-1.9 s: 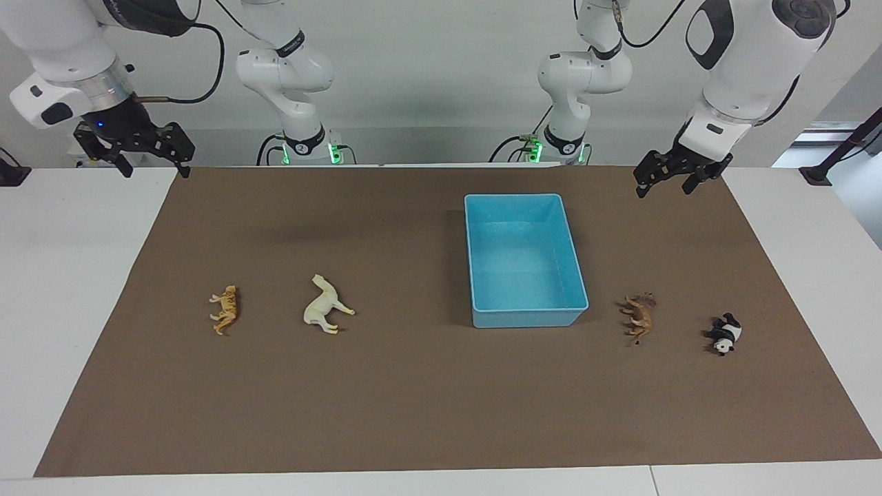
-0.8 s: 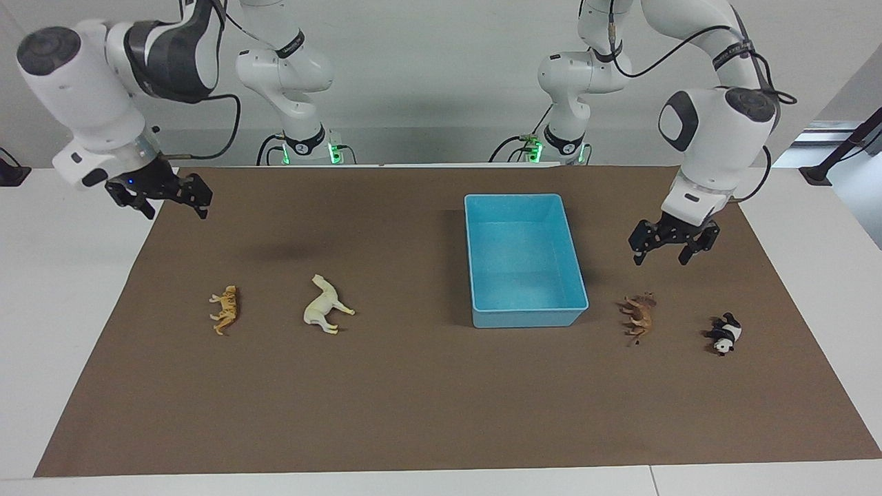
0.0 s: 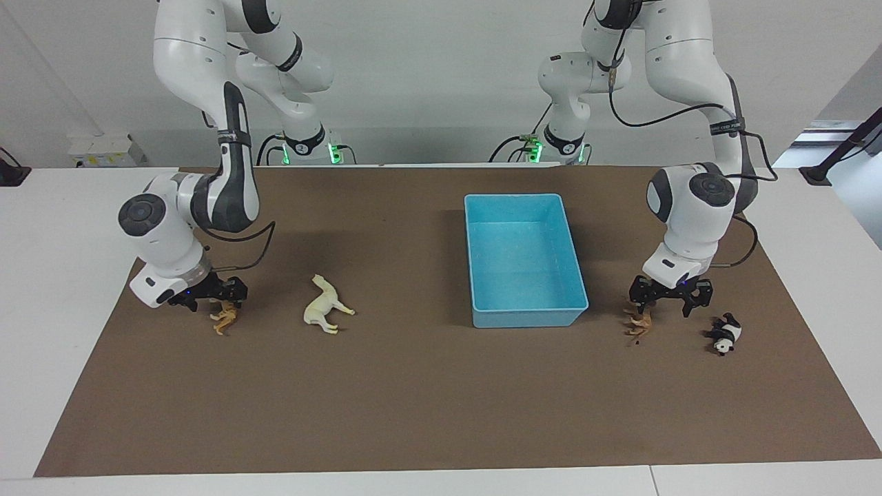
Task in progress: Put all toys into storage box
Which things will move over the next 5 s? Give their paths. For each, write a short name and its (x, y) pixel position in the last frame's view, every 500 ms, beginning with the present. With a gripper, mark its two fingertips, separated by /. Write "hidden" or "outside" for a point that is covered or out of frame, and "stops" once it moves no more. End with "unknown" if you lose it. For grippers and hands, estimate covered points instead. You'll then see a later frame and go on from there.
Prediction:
orange toy tiger: (226, 307) (225, 310) (221, 311) (208, 291) (288, 243) (462, 207) (514, 223) (507, 250) (506, 256) (506, 256) (496, 250)
brown toy lion: (641, 317) (641, 316) (641, 316) (641, 316) (641, 314) (641, 314) (644, 314) (648, 316) (666, 310) (584, 263) (545, 255)
left gripper: (194, 310)/(238, 307) (204, 313)/(245, 308) (211, 310)/(233, 309) (200, 289)/(221, 287) (284, 237)/(304, 239) (459, 203)/(478, 204) (506, 217)/(526, 220) (480, 220)/(517, 233) (393, 247)/(433, 265) (330, 291)/(353, 306) (318, 301)/(339, 315)
right gripper: (639, 313)/(686, 316) (642, 309)/(689, 318) (640, 307)/(684, 318) (639, 307)/(682, 317) (637, 307)/(681, 317) (633, 307)/(675, 316) (636, 309)/(669, 317) (642, 311)/(662, 316) (660, 303)/(676, 305) (574, 256)/(591, 258) (576, 252)/(611, 248)

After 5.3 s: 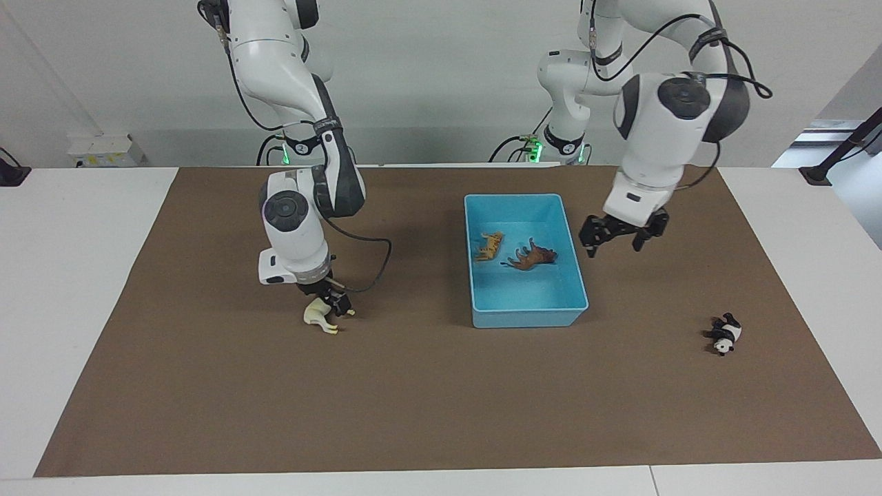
cream toy horse: (324, 304) (323, 306) (389, 285) (458, 262) (507, 248) (512, 253) (517, 258) (522, 264) (527, 269) (532, 274) (532, 274)
left gripper: (318, 302)/(340, 316) (319, 302)/(333, 314) (383, 279)/(400, 291) (451, 255)/(471, 266) (476, 240)/(500, 251) (410, 246)/(440, 254) (343, 253)/(380, 258) (277, 259)/(320, 261) (211, 265)/(260, 265) (144, 271)/(200, 268) (136, 243)/(192, 240)
right gripper: (591, 256)/(638, 249) (712, 281)/(750, 269) (735, 293)/(762, 279) (754, 302)/(770, 289) (767, 309)/(775, 296) (767, 310)/(771, 294) (768, 312)/(768, 291) (769, 313)/(764, 289) (770, 314)/(760, 287) stops

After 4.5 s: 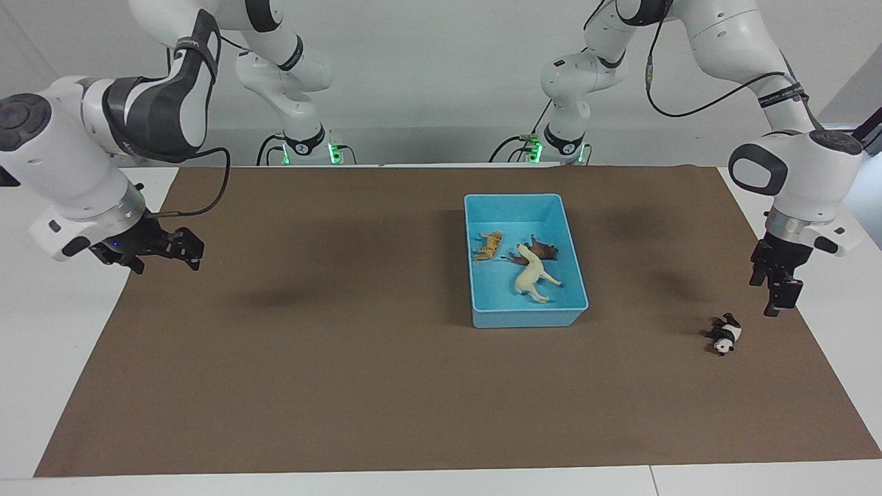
left gripper: (139, 271)/(196, 269) (136, 241)/(192, 238) (133, 210)/(188, 208) (130, 180)/(185, 177) (132, 179)/(187, 176) (127, 182)/(183, 179) stops
right gripper: (770, 316)/(757, 285) (770, 316)/(755, 286) (770, 317)/(754, 286) (770, 318)/(752, 287) (770, 318)/(754, 287) (770, 318)/(754, 287) (764, 329)/(745, 297) (706, 359)/(721, 335) (710, 359)/(721, 337) (743, 366)/(724, 334) (754, 363)/(727, 332)

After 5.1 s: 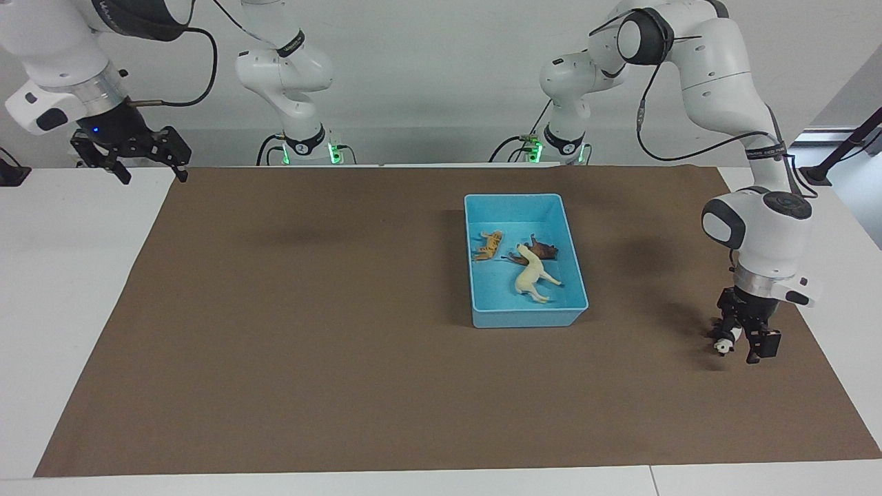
toy panda: (725, 333) (725, 333) (725, 333) (726, 335) (729, 344) (735, 347) (730, 344) (656, 312) (572, 272) (546, 269) (553, 279)
right gripper: (752, 362)/(725, 332) (752, 360)/(725, 331) (748, 358)/(720, 331) (743, 358)/(718, 332) (738, 351)/(724, 338) (744, 352)/(731, 341) (740, 350)/(727, 338) (665, 320)/(656, 306) (579, 281)/(571, 267) (546, 264)/(536, 251) (597, 263)/(614, 250)

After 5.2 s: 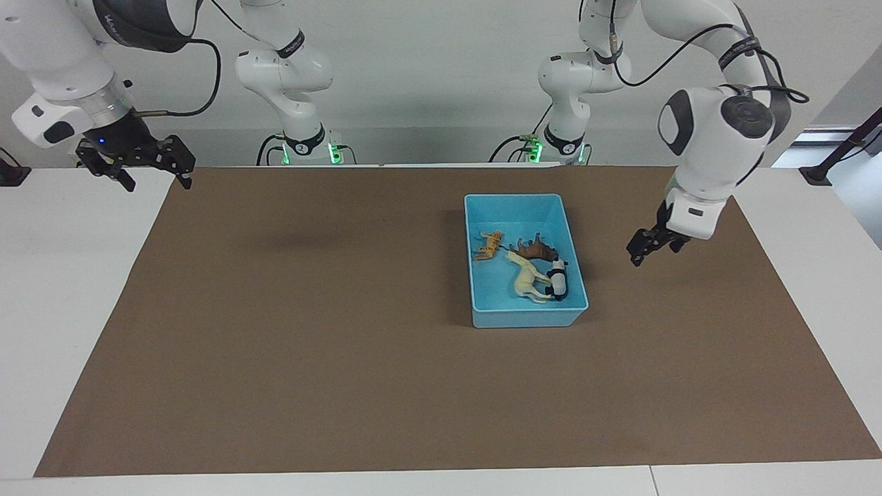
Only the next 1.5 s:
right gripper: (637, 265)/(675, 251) (671, 228)/(716, 218) (669, 205)/(714, 197) (664, 196)/(710, 187)

